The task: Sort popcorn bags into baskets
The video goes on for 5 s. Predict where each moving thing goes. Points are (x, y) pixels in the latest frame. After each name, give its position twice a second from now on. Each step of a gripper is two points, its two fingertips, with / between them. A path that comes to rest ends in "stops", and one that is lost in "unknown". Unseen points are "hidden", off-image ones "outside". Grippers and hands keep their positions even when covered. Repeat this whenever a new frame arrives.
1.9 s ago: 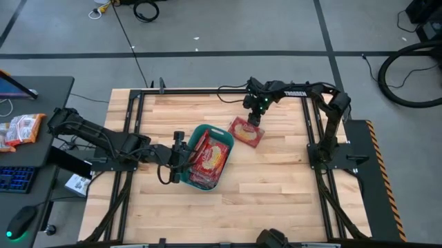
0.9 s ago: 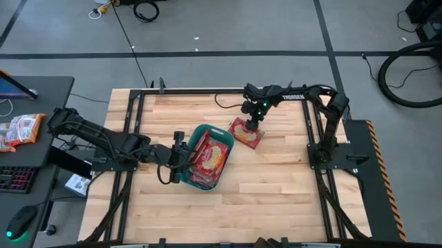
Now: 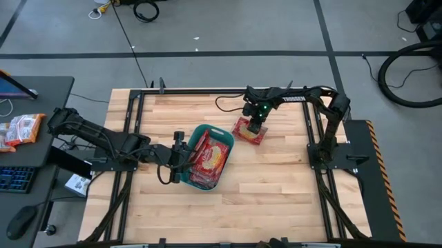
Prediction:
red popcorn bag: (249, 131) (237, 135) (224, 140) (215, 149) (211, 159) (210, 160) (211, 159) (210, 157) (210, 151) stops
robot's left gripper: (199, 152)/(198, 163) (199, 152)/(198, 163) (196, 144)/(196, 155) (183, 143)/(183, 154) (180, 145)/(179, 157) (180, 145)/(179, 157) (183, 147)/(182, 159) (184, 147)/(183, 158) (184, 147)/(183, 158) (185, 145)/(184, 157) (188, 142)/(189, 153)
robot's right gripper: (251, 127)/(251, 126) (255, 114)/(255, 113) (236, 127)/(236, 127) (211, 143)/(211, 142) (204, 151)/(203, 151) (207, 149)/(202, 143) (222, 157)/(217, 149) (223, 159)/(219, 153) (217, 144)/(213, 137) (230, 141)/(231, 132) (247, 145)/(249, 137)

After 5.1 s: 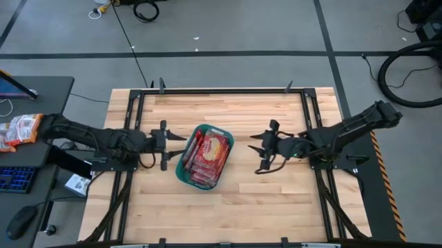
robot's left gripper: (187, 140)/(188, 151) (179, 130)/(180, 140) (172, 124)/(174, 132) (165, 123)/(167, 128) (168, 126)/(170, 131) (171, 135)/(171, 140) (172, 139)/(172, 144) (172, 148)/(171, 153) (174, 146)/(173, 152) stops
robot's right gripper: (248, 146)/(250, 137) (259, 142)/(261, 134) (272, 135)/(273, 128) (281, 131)/(282, 125) (283, 132)/(284, 126) (278, 135)/(279, 129) (277, 138)/(277, 132) stops

